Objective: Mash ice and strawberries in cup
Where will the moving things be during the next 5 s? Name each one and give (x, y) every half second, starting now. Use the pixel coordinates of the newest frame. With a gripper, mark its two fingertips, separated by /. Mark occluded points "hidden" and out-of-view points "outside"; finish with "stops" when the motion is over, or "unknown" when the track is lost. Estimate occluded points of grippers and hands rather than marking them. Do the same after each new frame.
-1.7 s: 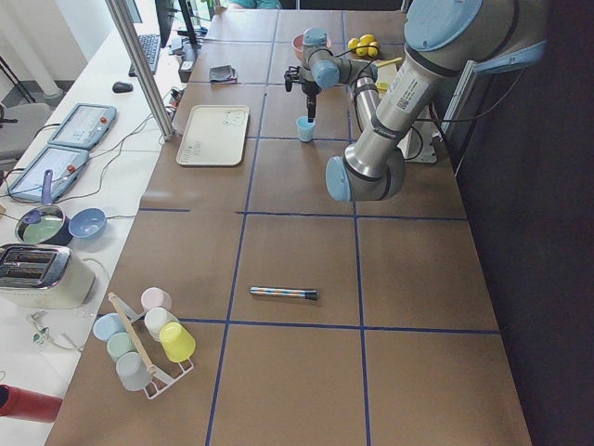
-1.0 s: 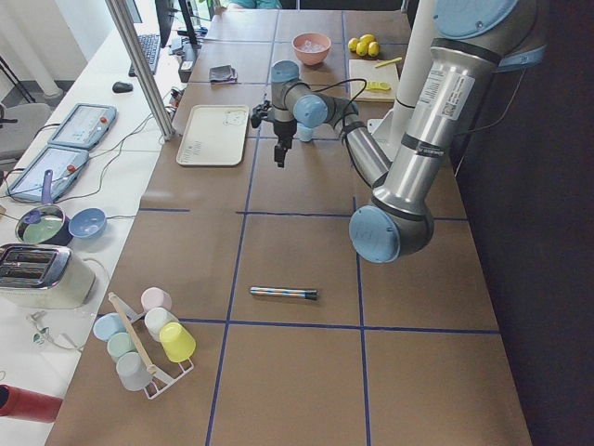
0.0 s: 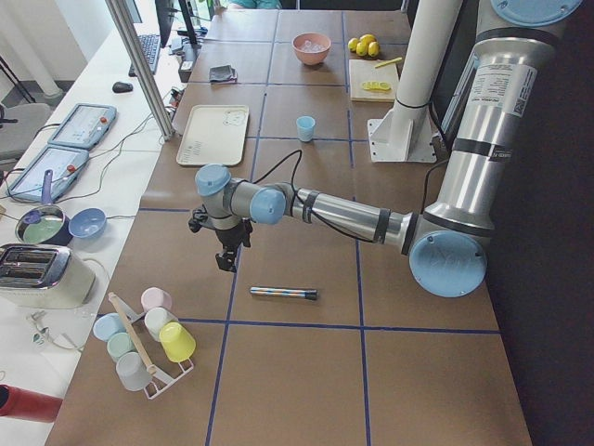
steel muddler with black tip: (284, 293) (284, 293) (284, 293) (284, 293) (283, 288) (280, 282) (271, 225) (267, 177) (272, 149) (285, 128) (298, 107)
robot's left gripper: (233, 278)/(246, 256) (234, 301)/(242, 278) (248, 304)/(256, 281) (259, 302)/(267, 280) (263, 299)/(269, 282) (261, 281)/(264, 274) (252, 222)/(257, 216) (252, 160)/(258, 155) (267, 125)/(275, 122) (286, 100)/(293, 100) (295, 84)/(302, 83)

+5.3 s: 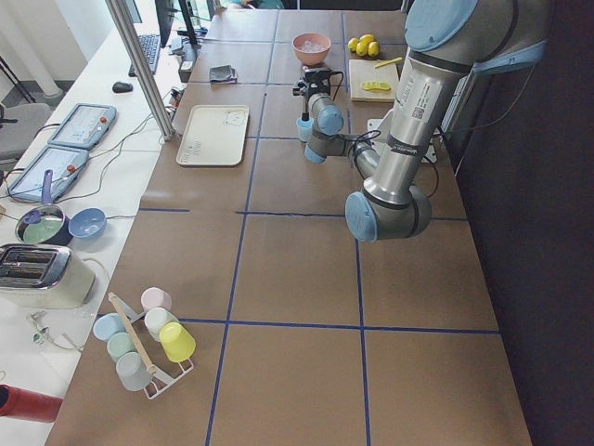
steel muddler with black tip: (305, 95) (306, 95) (307, 98) (308, 102) (308, 101) (307, 92) (308, 78) (308, 66) (303, 92) (298, 117) (293, 142)
robot's left gripper: (302, 79)/(309, 79) (304, 79)/(311, 79) (307, 84)/(313, 83) (305, 88)/(312, 87) (307, 89)/(313, 88) (305, 78)/(311, 78) (295, 60)/(302, 58) (296, 51)/(302, 48) (301, 68)/(306, 63) (295, 104)/(298, 99) (276, 142)/(276, 137)

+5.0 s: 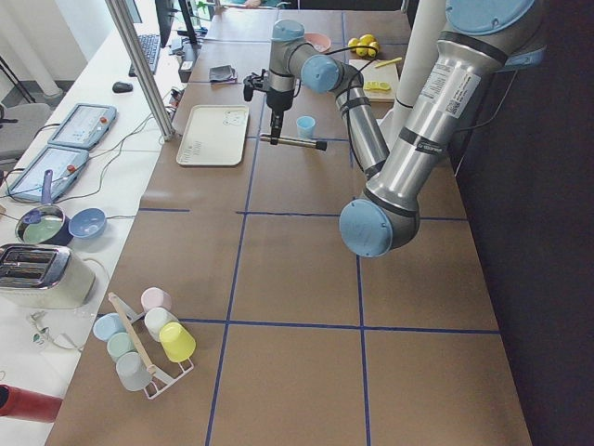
steel muddler with black tip: (293, 142) (277, 181) (273, 218) (272, 254) (270, 291) (271, 299) stops
robot's left gripper: (276, 142)/(276, 137) (257, 186)/(258, 180) (245, 241)/(247, 234) (244, 283)/(246, 276) (250, 301)/(252, 293) (251, 302)/(253, 293) (251, 298)/(255, 276) (241, 288)/(250, 262) (230, 314)/(244, 285) (239, 328)/(250, 295) (251, 325)/(262, 292)

